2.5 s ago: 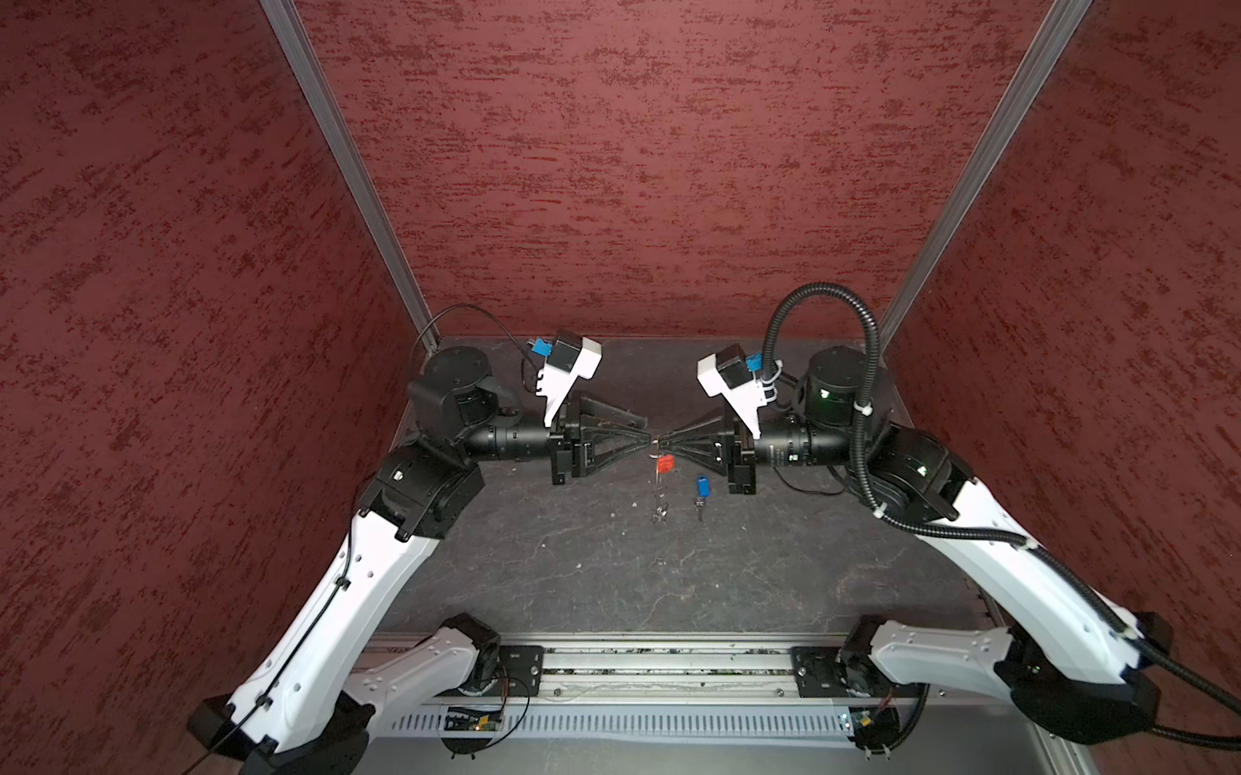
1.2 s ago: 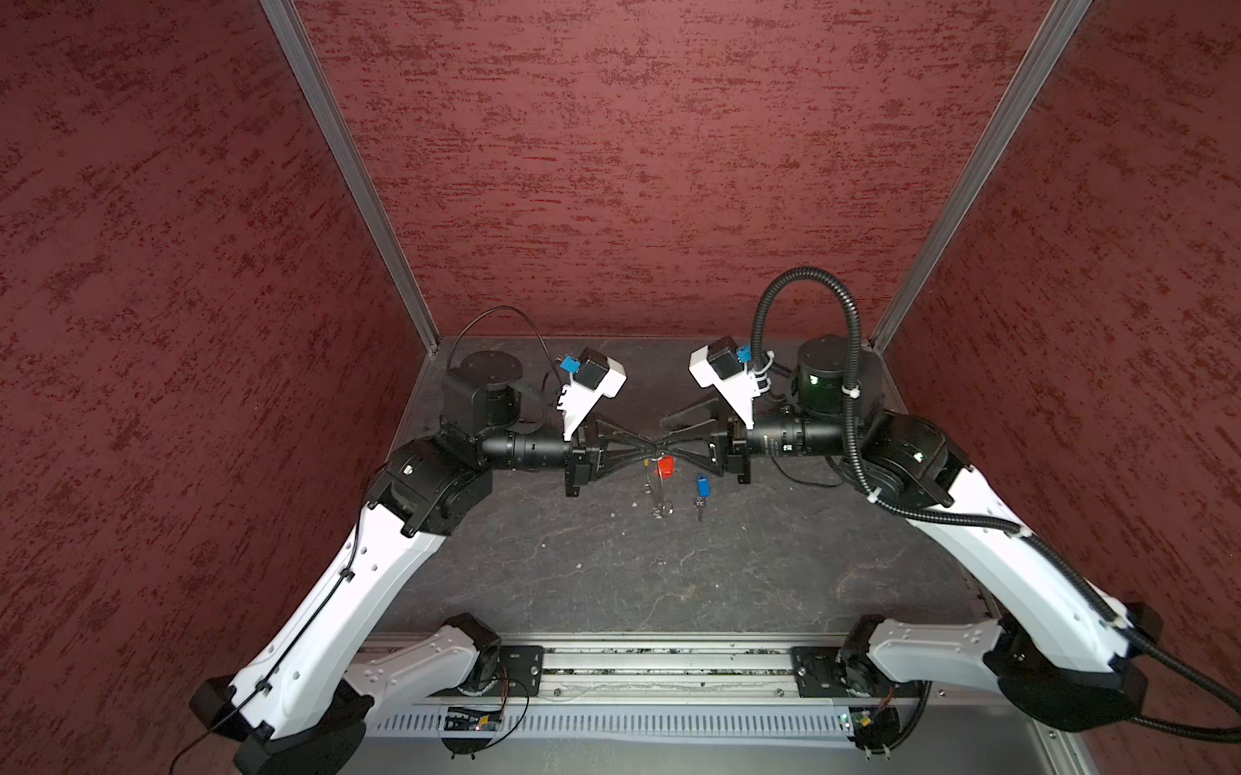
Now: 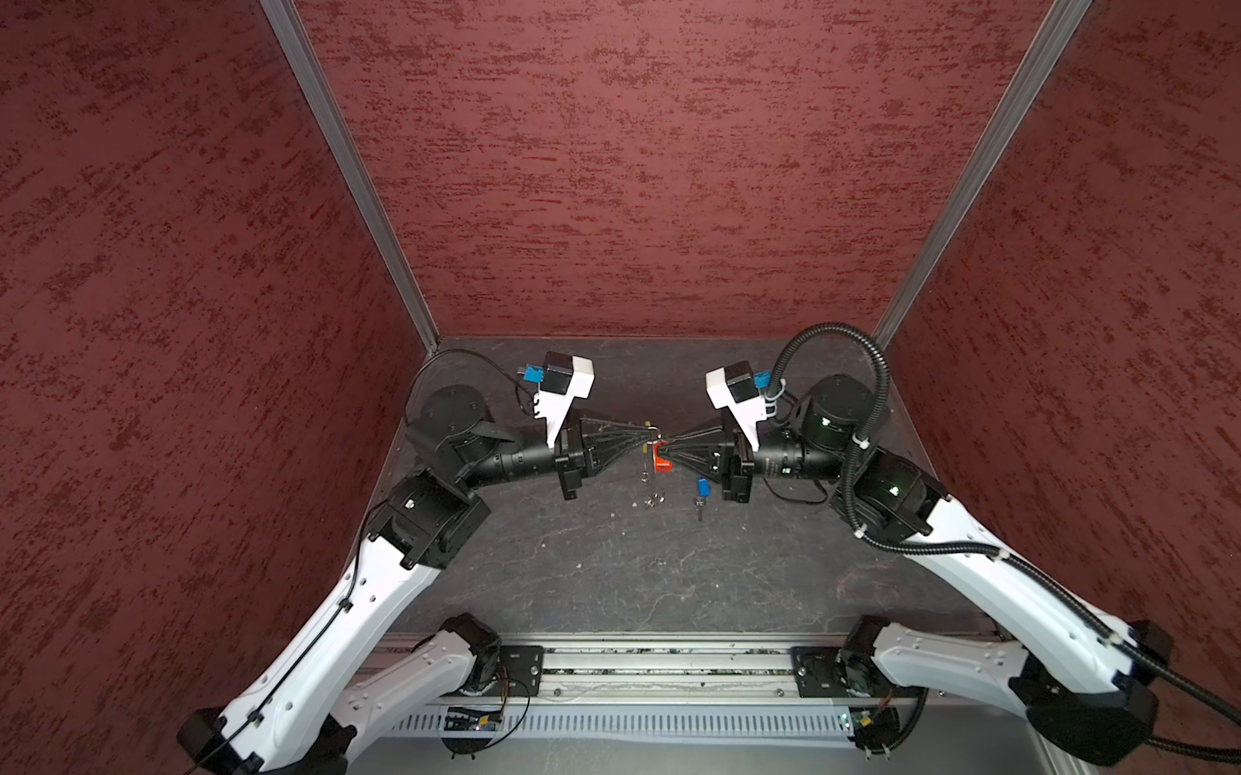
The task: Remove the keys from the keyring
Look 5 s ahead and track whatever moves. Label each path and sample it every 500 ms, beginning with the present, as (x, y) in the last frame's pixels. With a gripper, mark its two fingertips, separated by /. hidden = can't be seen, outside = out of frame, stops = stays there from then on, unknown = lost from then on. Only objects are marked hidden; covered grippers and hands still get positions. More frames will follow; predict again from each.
robot's right gripper: (657, 450)/(658, 449) (647, 454)/(647, 453) (643, 454)/(643, 453) (668, 441)/(671, 414) (660, 427)/(657, 403) (645, 430)/(643, 421) (643, 429)/(643, 429) (652, 444)/(652, 444) (657, 453)/(657, 453) stops

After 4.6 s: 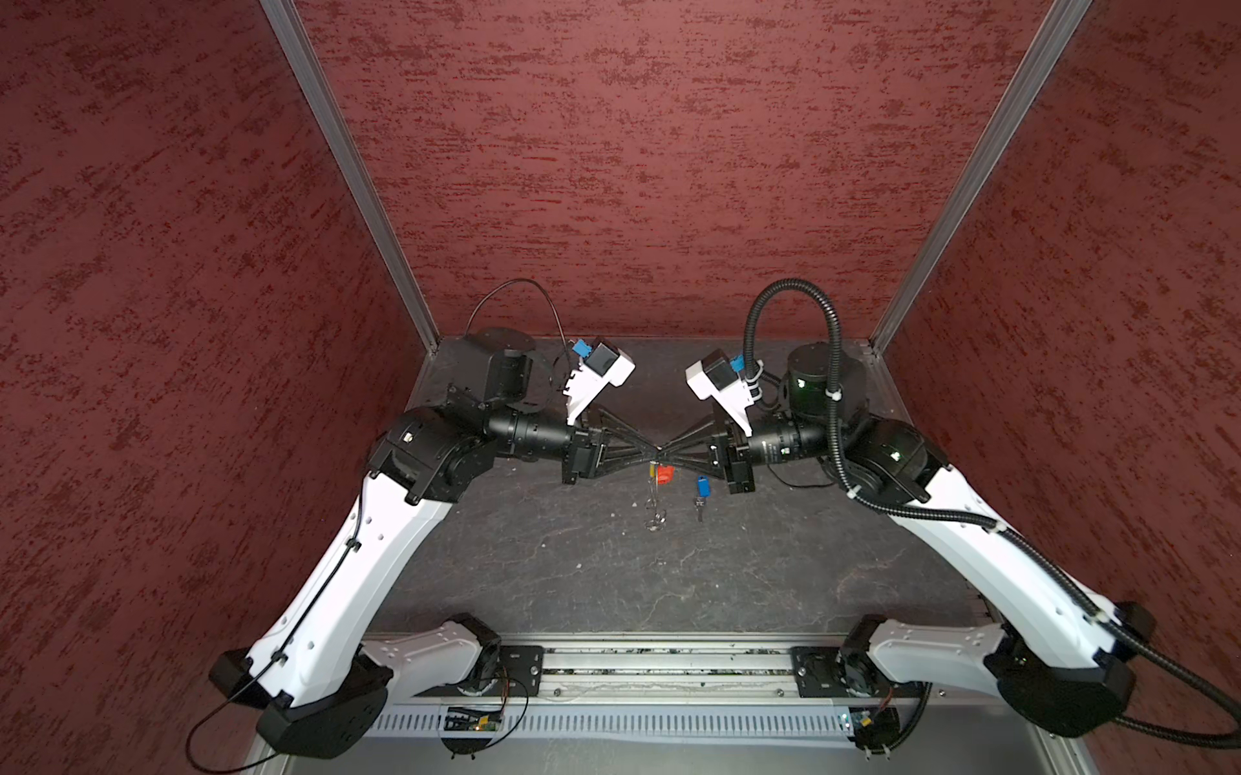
large keyring with yellow sleeve: (655, 486) (655, 487) (655, 488) (656, 488) (657, 488) (659, 488) (655, 482) (654, 480) (645, 477) (638, 479) (628, 477)
robot's right gripper: (658, 456)/(658, 456) (659, 458)/(659, 458) (659, 457)/(659, 457) (659, 456)/(659, 456) (675, 456)/(678, 430) (668, 473)/(669, 443) (661, 471)/(660, 457) (656, 467)/(655, 457) (652, 461)/(652, 461) (644, 463)/(644, 462) (636, 459)/(635, 459)

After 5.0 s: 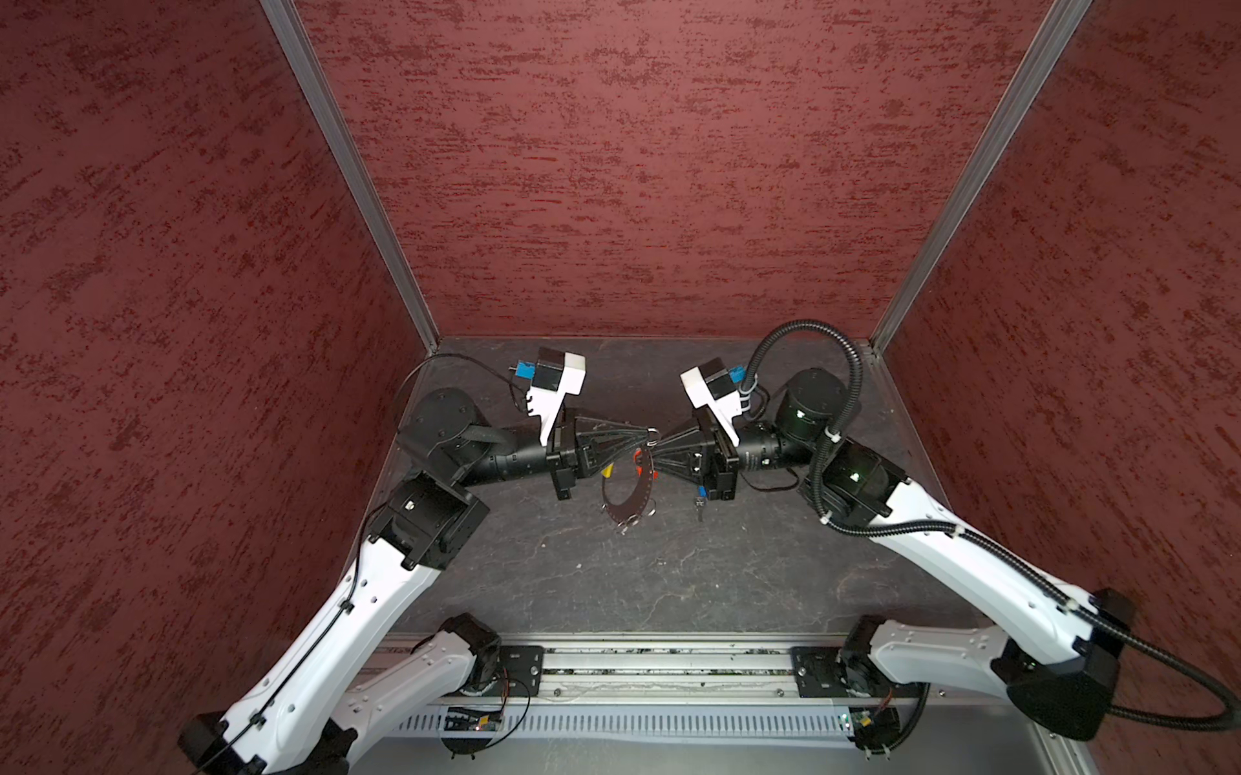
red-capped key: (644, 461) (630, 453) (630, 452) (635, 455) (644, 449) (661, 444) (665, 474) (668, 505) stops
robot's left gripper: (647, 433)/(647, 433) (640, 425)/(640, 425) (638, 420)/(638, 420) (630, 423)/(630, 423) (626, 424)/(626, 424) (624, 428)/(624, 428) (619, 431)/(619, 431) (620, 435)/(620, 435) (619, 436)/(619, 436) (622, 431)/(622, 431) (622, 422)/(622, 422)
robot's right gripper: (636, 459)/(635, 459) (628, 441)/(628, 440) (624, 434)/(624, 434) (627, 442)/(627, 441) (637, 433)/(637, 432) (653, 430)/(653, 430) (654, 487)/(654, 487) (665, 504)/(669, 503) (662, 460)/(682, 455) (669, 425)/(682, 404) (639, 462)/(644, 434)

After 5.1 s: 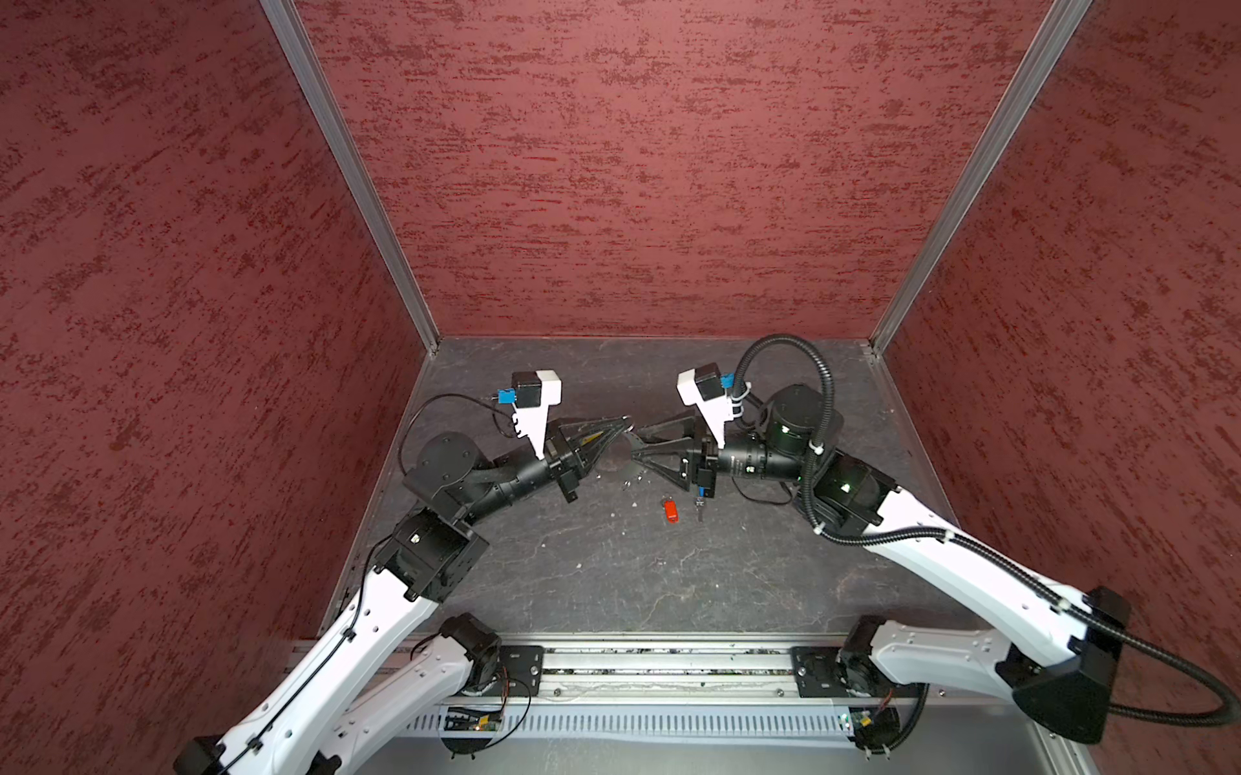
large keyring with yellow sleeve: (624, 451) (613, 473) (609, 495) (611, 507) stops
robot's left gripper: (623, 421)/(623, 421) (588, 392)/(623, 427) (577, 391)/(614, 430) (581, 396)/(617, 433) (576, 391)/(616, 421) (520, 378)/(571, 379) (469, 429)/(515, 421) (481, 435)/(525, 430) stops
robot's right gripper: (632, 454)/(637, 436) (625, 441)/(625, 441) (611, 488)/(611, 488) (613, 478)/(627, 475) (632, 431)/(666, 423) (691, 409)/(732, 408) (701, 408)/(745, 410) (718, 407)/(764, 411) (741, 402)/(789, 405) (807, 396)/(855, 411) (828, 416)/(875, 430)

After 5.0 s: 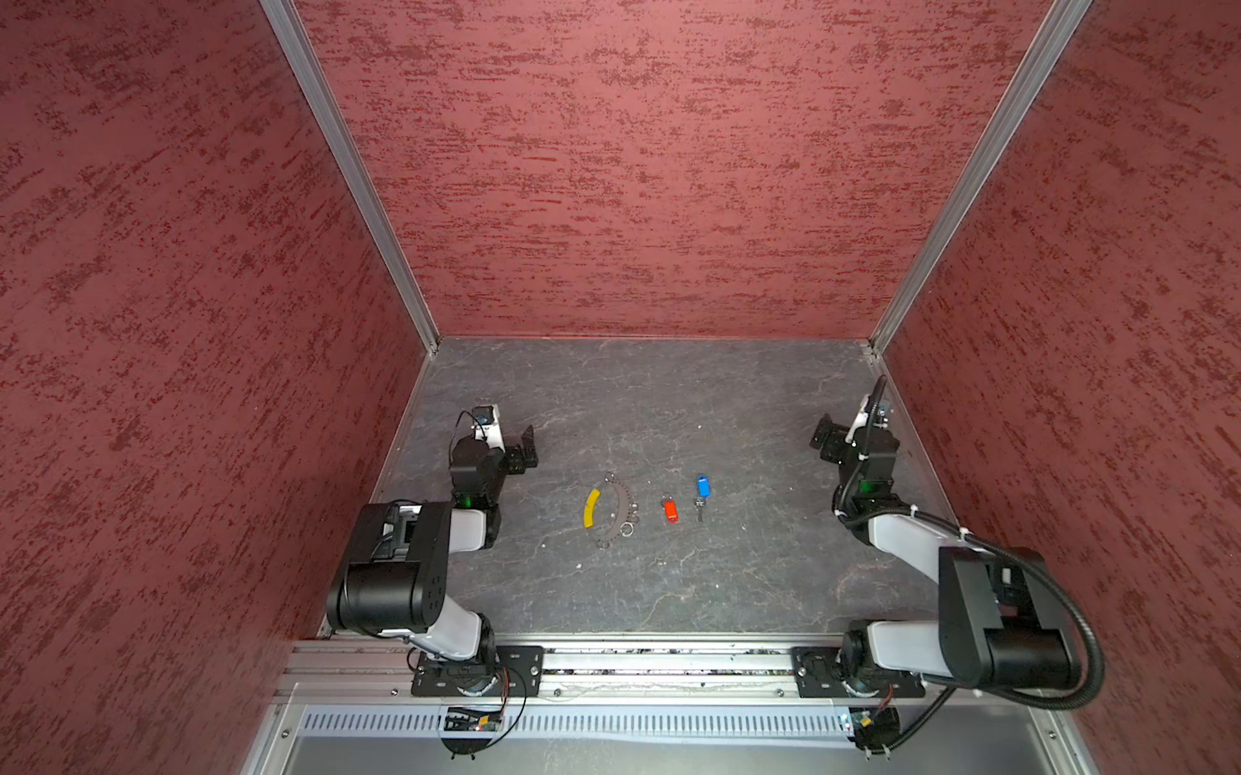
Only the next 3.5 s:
robot's right gripper: (828, 417)/(875, 431) (811, 427)/(856, 435) (809, 431)/(853, 437) (810, 429)/(854, 436) (810, 429)/(854, 436) (810, 429)/(854, 436) (839, 371)/(891, 376) (807, 443)/(851, 449)

